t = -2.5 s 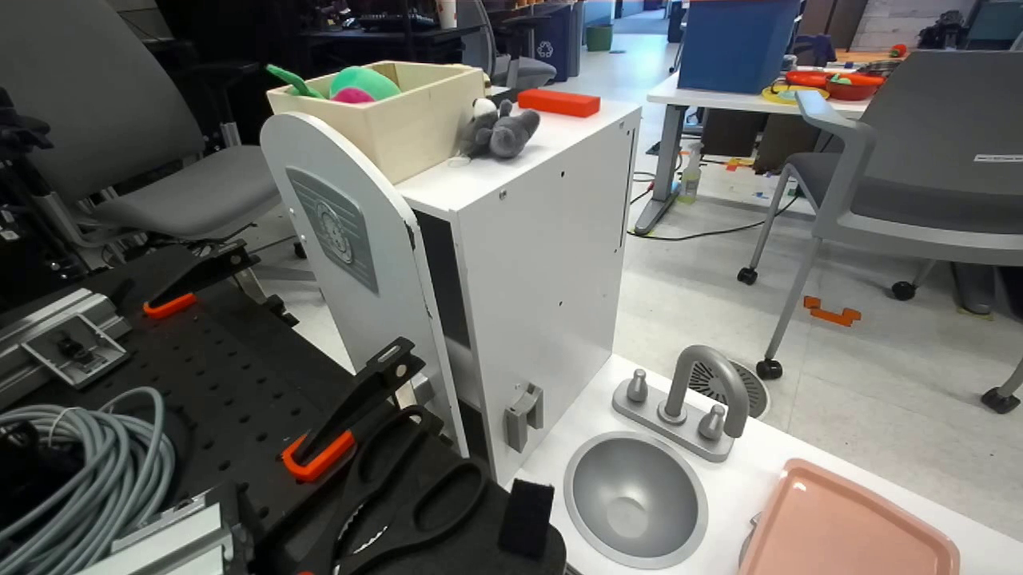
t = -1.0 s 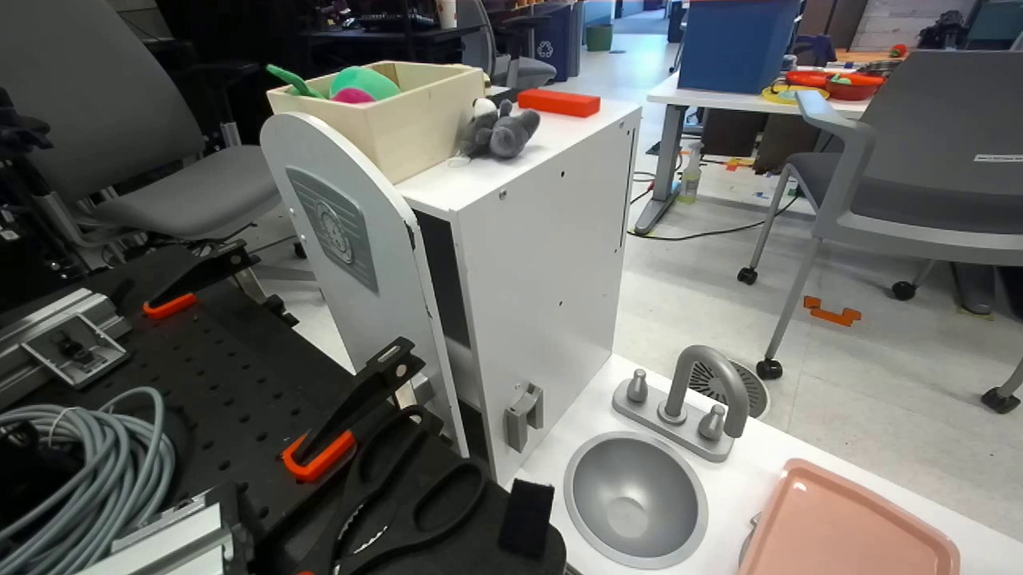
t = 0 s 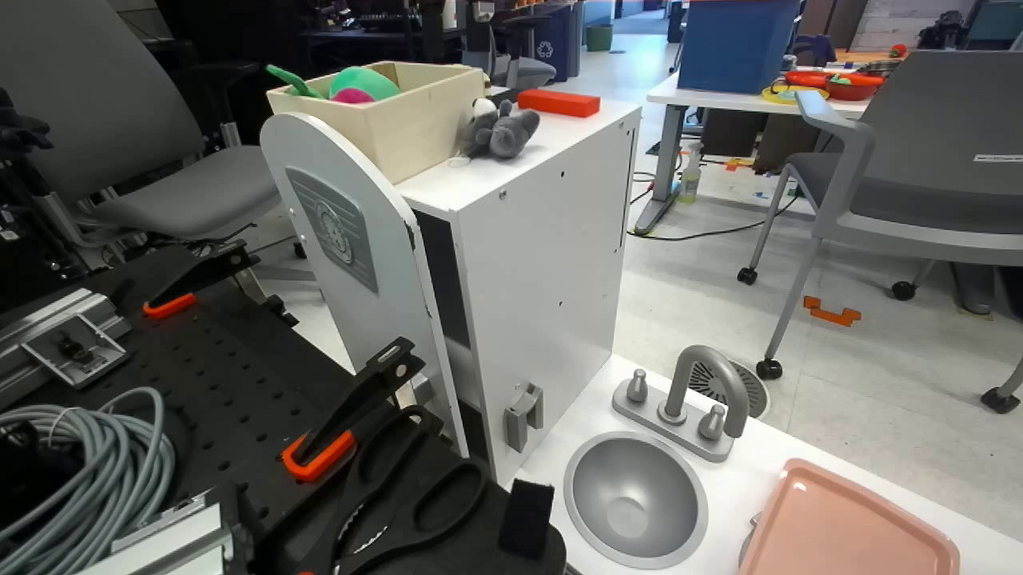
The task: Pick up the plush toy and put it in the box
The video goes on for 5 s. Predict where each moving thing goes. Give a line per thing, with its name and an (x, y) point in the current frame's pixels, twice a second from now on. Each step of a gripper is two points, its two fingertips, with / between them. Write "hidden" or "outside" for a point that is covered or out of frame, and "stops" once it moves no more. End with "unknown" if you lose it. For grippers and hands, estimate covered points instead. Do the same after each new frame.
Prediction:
yellow and brown striped plush toy: (452, 96) (452, 96) (452, 96) (452, 94) (449, 86) (443, 34) hidden hidden hidden hidden hidden
robot gripper: (432, 54)/(481, 65) (426, 70)/(481, 81) (423, 83)/(479, 94) (428, 84)/(462, 92) (433, 75)/(452, 81) (433, 26)/(452, 34) outside outside outside outside outside

